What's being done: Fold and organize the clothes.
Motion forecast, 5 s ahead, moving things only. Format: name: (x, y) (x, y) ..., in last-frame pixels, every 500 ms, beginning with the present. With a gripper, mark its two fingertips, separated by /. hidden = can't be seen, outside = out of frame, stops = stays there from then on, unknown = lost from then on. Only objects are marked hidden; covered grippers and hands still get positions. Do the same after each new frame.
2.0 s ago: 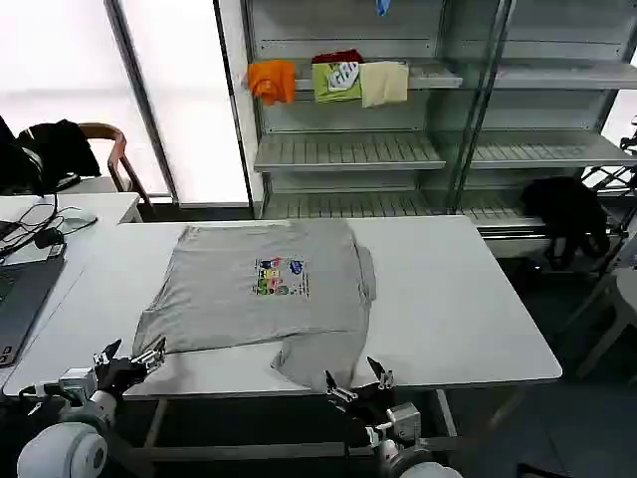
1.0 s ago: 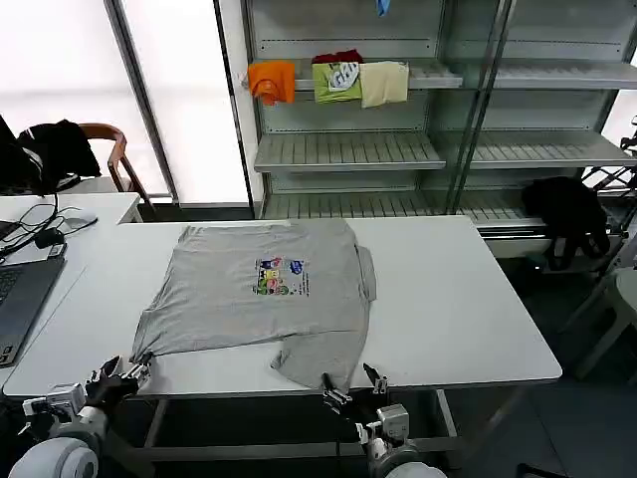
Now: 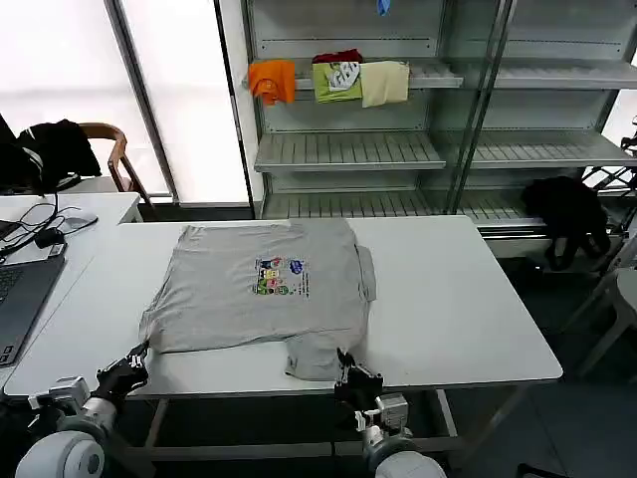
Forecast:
gray printed shirt: (267, 290) (266, 283) (265, 276) (265, 269) stops
robot's left gripper: (146, 339)/(147, 339) (153, 309)/(153, 309) (150, 285)/(151, 284) (149, 277)/(150, 277) (152, 276)/(154, 275) (143, 276)/(172, 267) (140, 267)/(169, 260) (136, 288)/(167, 283) (142, 298)/(174, 295) (142, 302)/(173, 299) (157, 302)/(157, 302)
robot's right gripper: (344, 333)/(344, 333) (352, 299)/(352, 299) (344, 276)/(344, 276) (347, 256)/(347, 256) (346, 245)/(346, 245) (335, 234)/(364, 229) (343, 231)/(372, 227) (338, 255)/(368, 252) (354, 283)/(382, 281) (367, 291)/(367, 291) (363, 294)/(363, 294)

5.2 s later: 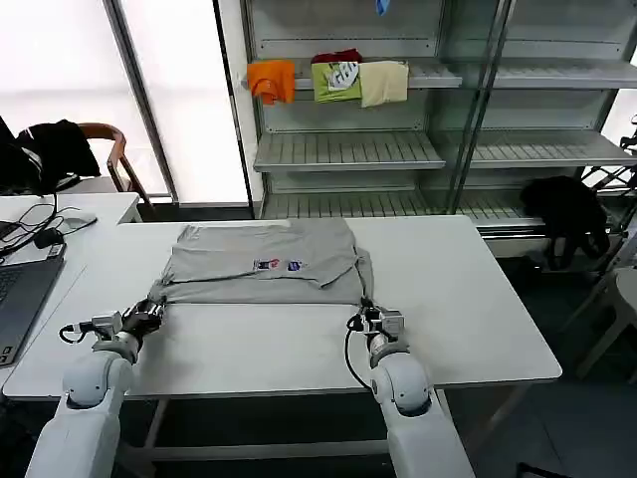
gray printed shirt: (265, 265) (264, 274) (262, 286) (259, 311) (255, 322) stops
robot's left gripper: (156, 301)/(156, 301) (157, 299)/(157, 299) (143, 316)/(143, 316) (128, 359)/(129, 358) (96, 373)/(137, 363) (83, 315)/(126, 308) (131, 268)/(166, 268) (138, 265)/(169, 266) (139, 270)/(170, 270) stops
robot's right gripper: (363, 295)/(363, 295) (362, 301)/(362, 301) (372, 320)/(372, 320) (378, 351)/(378, 351) (362, 358)/(399, 351) (353, 296)/(391, 290) (337, 242)/(367, 238) (341, 237)/(369, 233) (330, 232)/(357, 228) (324, 243)/(349, 238) (325, 249)/(344, 245)

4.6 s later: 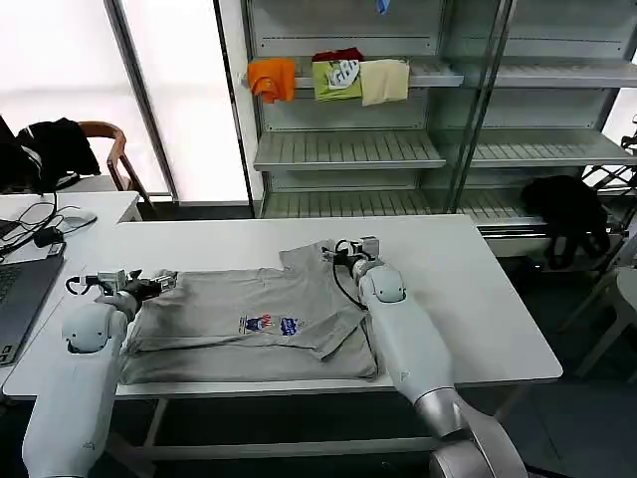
gray printed shirt: (255, 322) (255, 322) (255, 322) (254, 321) (252, 322) (250, 324) (247, 332) (246, 341) stops
robot's left gripper: (145, 268)/(175, 269) (145, 271)/(175, 271) (157, 271)/(178, 271) (168, 274)/(169, 274) (165, 272)/(166, 272) (156, 262)/(156, 262) (149, 285)/(149, 285) (146, 304)/(146, 304) (145, 314)/(145, 314) (123, 318)/(156, 318) (113, 320)/(149, 320)
robot's right gripper: (323, 245)/(348, 240) (329, 250)/(340, 247) (333, 253)/(333, 253) (329, 253)/(329, 253) (328, 247)/(328, 247) (312, 250)/(312, 250) (319, 281)/(319, 281) (339, 305)/(339, 305) (342, 320)/(342, 320) (343, 319)/(375, 312) (379, 292)/(413, 286)

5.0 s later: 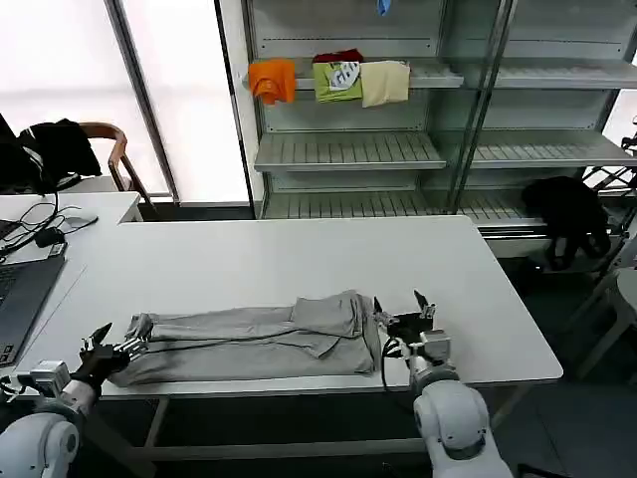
gray printed shirt: (246, 343) (248, 343) (249, 342) (244, 340) (199, 334) (156, 329) (183, 331) (190, 333) (198, 336) stops
robot's left gripper: (113, 320)/(149, 320) (114, 334)/(150, 329) (138, 337)/(141, 337) (143, 336)/(143, 336) (93, 302)/(94, 302) (34, 267)/(34, 267) (151, 275)/(152, 275) (222, 299)/(223, 300) (238, 315)/(271, 324) (251, 305)/(285, 312) (145, 287)/(182, 287)
robot's right gripper: (379, 292)/(413, 286) (400, 266)/(435, 267) (405, 267)/(439, 270) (407, 271)/(441, 274) (413, 270)/(446, 273) (406, 276)/(438, 279) (409, 283)/(442, 285) (408, 285)/(440, 288) (405, 289)/(438, 292) (406, 289)/(440, 291) (399, 288)/(432, 291)

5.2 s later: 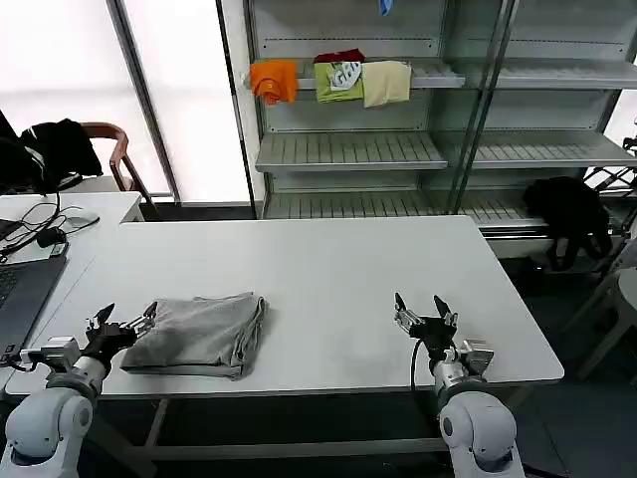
gray printed shirt: (198, 336) (198, 336) (199, 336) (200, 336) (185, 332) (109, 309) (54, 287) (127, 309) (215, 308) (256, 311) (272, 314)
robot's left gripper: (121, 300)/(156, 298) (117, 322)/(151, 317) (124, 336)/(157, 330) (152, 336)/(152, 336) (151, 328)/(151, 328) (67, 285)/(68, 285) (26, 242)/(28, 242) (152, 297)/(153, 297) (241, 289)/(242, 289) (292, 272)/(324, 291) (243, 240)/(280, 254)
robot's right gripper: (399, 289)/(432, 291) (405, 290)/(438, 293) (404, 293)/(438, 296) (407, 293)/(441, 296) (409, 293)/(443, 296) (410, 292)/(444, 295) (400, 297)/(433, 300) (410, 304)/(444, 307) (414, 299)/(447, 303) (399, 302)/(433, 304) (336, 309)/(366, 309)

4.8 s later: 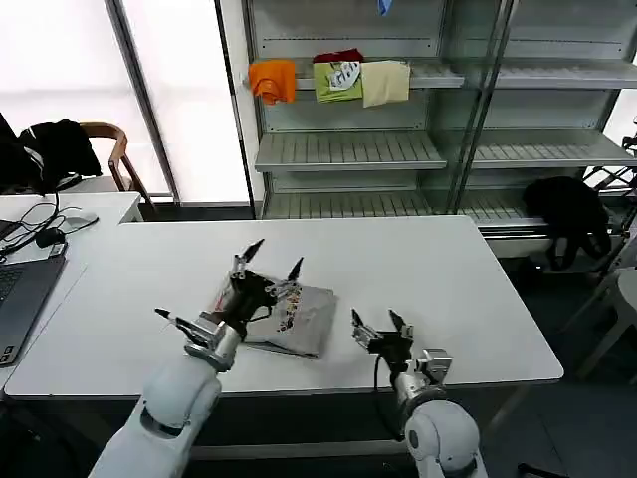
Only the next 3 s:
gray printed shirt: (273, 315) (271, 313) (270, 311) (277, 309) (284, 308) stops
robot's left gripper: (275, 245)/(311, 262) (203, 251)/(240, 261) (167, 279)/(205, 285) (164, 296)/(201, 301) (152, 300)/(190, 303) (135, 292)/(173, 292) (126, 288)/(163, 287)
robot's right gripper: (365, 305)/(397, 305) (310, 310)/(331, 313) (317, 318)/(317, 318) (330, 295)/(330, 295) (322, 286)/(351, 289) (382, 292)/(415, 294) (450, 299)/(486, 297)

